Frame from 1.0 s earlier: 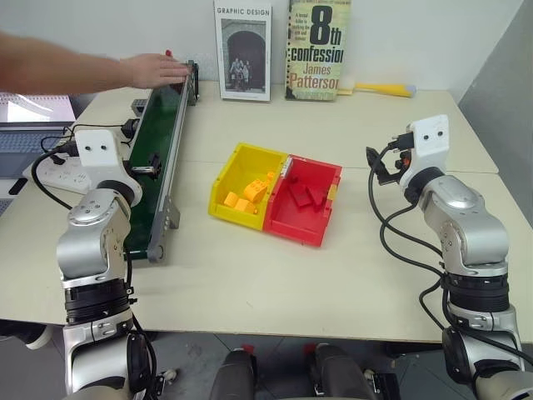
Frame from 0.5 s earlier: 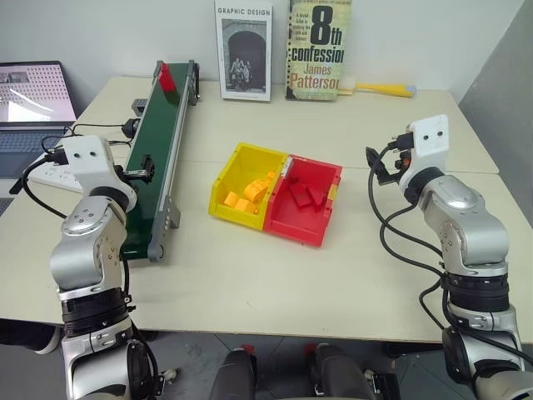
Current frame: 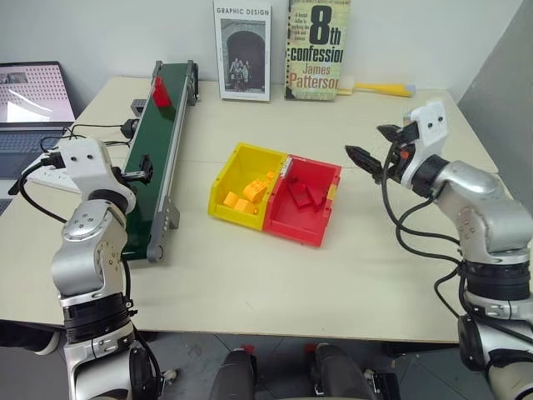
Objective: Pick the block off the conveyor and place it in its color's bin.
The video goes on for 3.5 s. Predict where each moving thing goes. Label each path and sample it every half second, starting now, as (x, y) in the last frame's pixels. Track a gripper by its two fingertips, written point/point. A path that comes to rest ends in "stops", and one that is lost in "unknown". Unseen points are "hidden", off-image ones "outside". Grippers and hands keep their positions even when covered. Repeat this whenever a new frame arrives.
red block: (161, 93) (156, 111) (150, 132) (144, 155) (146, 163) (198, 147) (306, 192) (303, 215)
left gripper: (106, 158)/(146, 156) (106, 155)/(146, 153) (109, 155)/(147, 153) (122, 165)/(151, 162) (137, 165)/(158, 164) (191, 145)/(209, 150) (303, 171)/(316, 193) (288, 161)/(302, 196)
right gripper: (346, 147)/(376, 127) (330, 164)/(350, 136) (321, 175)/(335, 141) (322, 177)/(336, 142) (326, 181)/(340, 145) (339, 193)/(357, 156) (352, 206)/(374, 169) (350, 207)/(373, 171)

